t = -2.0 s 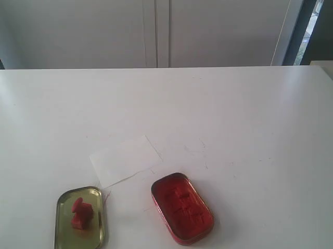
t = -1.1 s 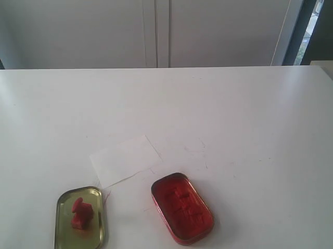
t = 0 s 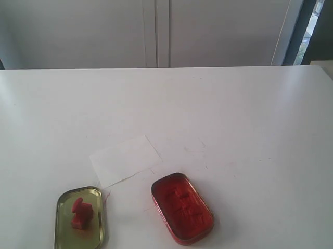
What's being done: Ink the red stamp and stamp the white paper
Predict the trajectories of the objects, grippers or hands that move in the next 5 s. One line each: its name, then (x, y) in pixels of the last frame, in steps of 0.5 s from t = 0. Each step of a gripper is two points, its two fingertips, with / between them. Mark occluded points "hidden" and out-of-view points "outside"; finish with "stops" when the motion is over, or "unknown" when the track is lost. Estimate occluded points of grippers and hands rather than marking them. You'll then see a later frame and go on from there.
robot's left gripper: outside outside outside (10, 188)/(12, 188) (56, 185)/(59, 186) (70, 187)/(72, 187) (70, 188)/(73, 189) (64, 193)/(85, 200) (63, 199)/(90, 205) (65, 208)/(93, 213) (71, 208)/(94, 212)

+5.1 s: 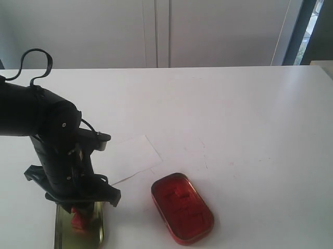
red stamp: (82, 214) (78, 215) (74, 214) (78, 199) (110, 181) (150, 191) (173, 202) (186, 209) (182, 209) (182, 211) (186, 211)
robot's left gripper: (72, 208)/(94, 212) (75, 210)/(89, 213) (70, 205)/(84, 208) (68, 193)/(82, 198) (106, 171)/(119, 177) (151, 184)/(163, 193) (178, 194)/(190, 204) (188, 206)/(199, 218) (185, 201)/(195, 215) (186, 205)/(196, 219) (191, 202)/(201, 216)

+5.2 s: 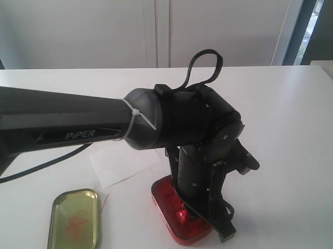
red stamp: (187, 211) (187, 212) (186, 213) (186, 213) (186, 213) (186, 213) (186, 213) (186, 213) (187, 209) (188, 199) (189, 194)
red ink pad tin: (183, 209) (183, 209) (183, 209) (183, 209) (183, 209) (183, 209) (183, 209) (183, 209) (184, 206) (185, 198) (187, 202)
robot's left gripper: (191, 206)/(202, 219) (189, 208)/(200, 221) (189, 212)/(199, 224) (189, 213)/(199, 226) (189, 213)/(199, 226) (189, 213)/(199, 226) (189, 213)/(198, 226) (190, 210)/(200, 223) (190, 207)/(200, 220) (193, 188)/(204, 201) (192, 187)/(203, 200)

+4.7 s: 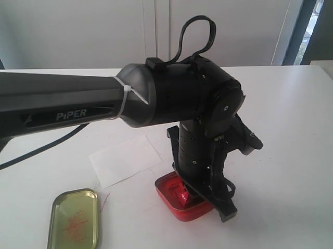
red stamp: (188, 194) (188, 192) (181, 180) (167, 163) (140, 143) (119, 133) (108, 132) (111, 143) (117, 146) (121, 150) (122, 156)
red ink pad tin: (186, 195) (188, 204) stops
robot's left gripper: (192, 188)/(203, 201) (192, 187)/(203, 200) (182, 176)/(193, 188) (166, 152)/(176, 162) (136, 135)/(146, 142) (118, 128)/(127, 133) (107, 124)/(116, 130) (110, 136)/(118, 142) (116, 139)/(125, 146) (121, 146)/(129, 152) (123, 151)/(131, 158)

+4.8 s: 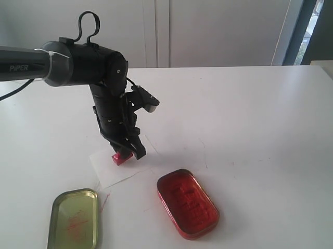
red stamp: (122, 155) (123, 157) (123, 157) (123, 157) (123, 157) (123, 157) (123, 157) (123, 157) (123, 157) (121, 150) (120, 145)
robot's left gripper: (122, 149)/(130, 156) (123, 153)/(131, 160) (123, 153)/(131, 160) (123, 153)/(131, 159) (123, 153)/(131, 159) (123, 154)/(130, 161) (122, 156)/(130, 163) (122, 156)/(130, 163) (122, 153)/(130, 160) (122, 147)/(130, 154) (120, 137)/(128, 144)

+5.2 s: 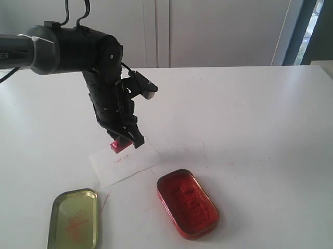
red stamp: (120, 143) (117, 141) (121, 138) (127, 150) (133, 165) (134, 186) (130, 211) (141, 223) (141, 228) (142, 229) (139, 225)
robot's left gripper: (120, 137)/(128, 144) (116, 134)/(125, 141) (115, 133)/(124, 139) (132, 144)/(141, 150) (131, 160)/(139, 165) (132, 182)/(138, 186) (128, 207)/(133, 213) (139, 220)/(144, 225) (139, 227)/(145, 231) (140, 227)/(146, 231) (133, 221)/(144, 229)

